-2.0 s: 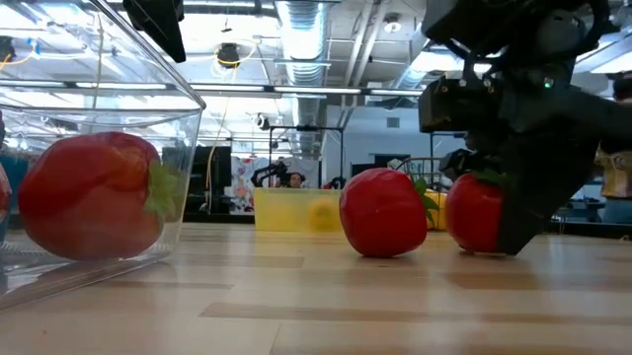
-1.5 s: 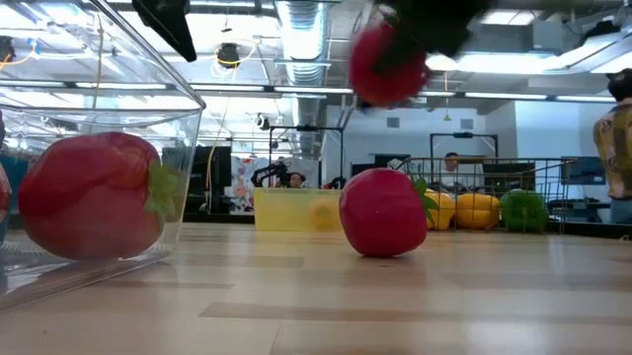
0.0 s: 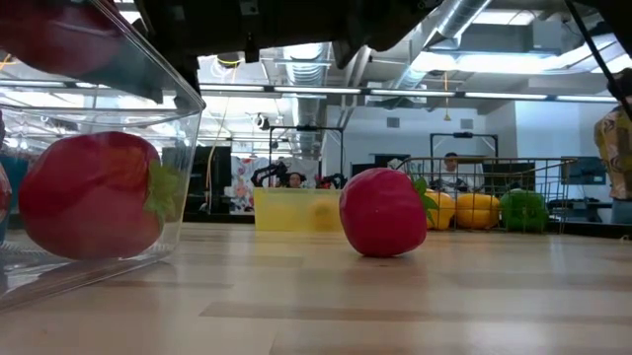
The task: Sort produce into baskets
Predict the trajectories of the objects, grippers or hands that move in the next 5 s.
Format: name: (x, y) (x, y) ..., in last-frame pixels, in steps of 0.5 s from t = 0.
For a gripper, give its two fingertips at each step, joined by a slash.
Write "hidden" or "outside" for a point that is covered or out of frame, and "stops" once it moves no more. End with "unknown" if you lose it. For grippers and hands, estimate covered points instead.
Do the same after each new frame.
red strawberry: (54, 25) (8, 151) (6, 176) (5, 195) stops
red strawberry: (98, 196) (95, 195) (90, 196) (86, 196) stops
robot's left gripper: (210, 54)/(206, 46) (210, 54)/(206, 46) (210, 54)/(206, 46) (211, 54)/(205, 46) (213, 52)/(208, 44) (215, 51)/(210, 43) (214, 51)/(211, 42) (216, 51)/(213, 40) stops
robot's right gripper: outside/(42, 54) outside/(47, 58) outside/(70, 53) outside/(224, 35) (332, 20)/(317, 76) (517, 73)/(465, 108) outside outside outside outside outside

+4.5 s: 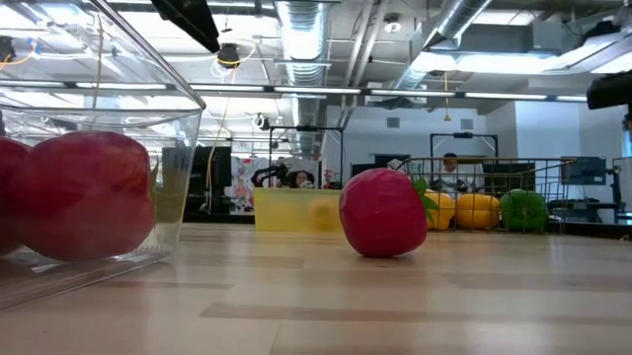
red-orange strawberry: hidden hidden (629, 211) (540, 148) (340, 41) (158, 7) (61, 20) (58, 33) (60, 48) (49, 80) (35, 115)
robot's left gripper: (217, 50)/(215, 39) (218, 49)/(216, 38) (218, 49)/(216, 38) (219, 48)/(214, 39) (226, 43)/(220, 34) (230, 42)/(225, 34) (231, 40)/(227, 33) (231, 41)/(226, 32) (231, 41)/(226, 33) (231, 41)/(226, 33) (266, 4)/outside
robot's right gripper: outside outside outside outside/(529, 175) outside/(312, 56) outside outside/(106, 25) outside/(108, 43) outside/(109, 45) outside outside

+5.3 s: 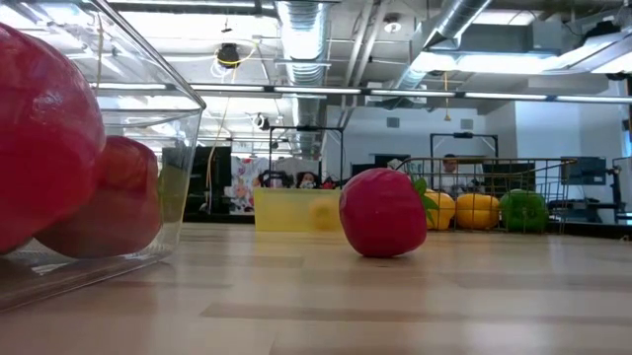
red strawberry: (384, 212) (384, 212) (384, 212) (384, 212) (384, 212) (384, 212) (384, 212) (384, 212) (385, 207) (357, 180) (211, 96)
robot's left gripper: outside outside (326, 50)/(337, 6) (351, 122)/(364, 92) (383, 175)/(406, 156) (382, 191)/(412, 178) (386, 190)/(416, 179) (380, 237)/(409, 241) (388, 226)/(414, 232) (396, 192)/(418, 184) (247, 71)/outside
robot's right gripper: outside outside/(474, 8) (513, 11)/(487, 47) (524, 45)/(499, 80) (529, 82)/(505, 114) (528, 105)/(505, 133) (529, 108)/(505, 135) (525, 114)/(504, 137) (510, 107)/(492, 132) stops

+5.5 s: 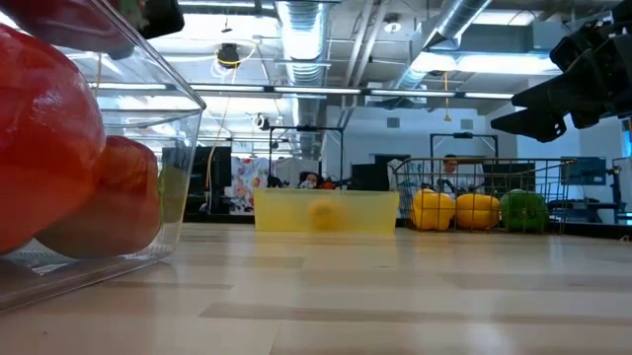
red-orange strawberry: (26, 136) (25, 143) (24, 150) stops
robot's left gripper: (109, 47)/outside (113, 55)/outside (131, 50)/outside outside (167, 24)/outside (167, 61)/(139, 29) (167, 79)/(146, 59) (172, 81)/(152, 66) (175, 95)/(156, 85) (178, 86)/(162, 76) (178, 101)/(164, 94)

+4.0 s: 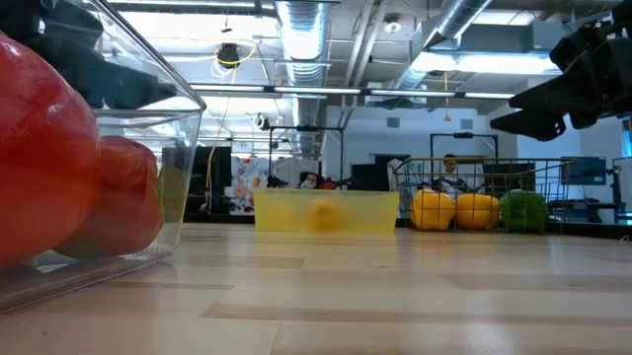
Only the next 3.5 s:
robot's left gripper: (175, 95)/(156, 85) (178, 86)/(162, 76) (178, 101)/(164, 94) stops

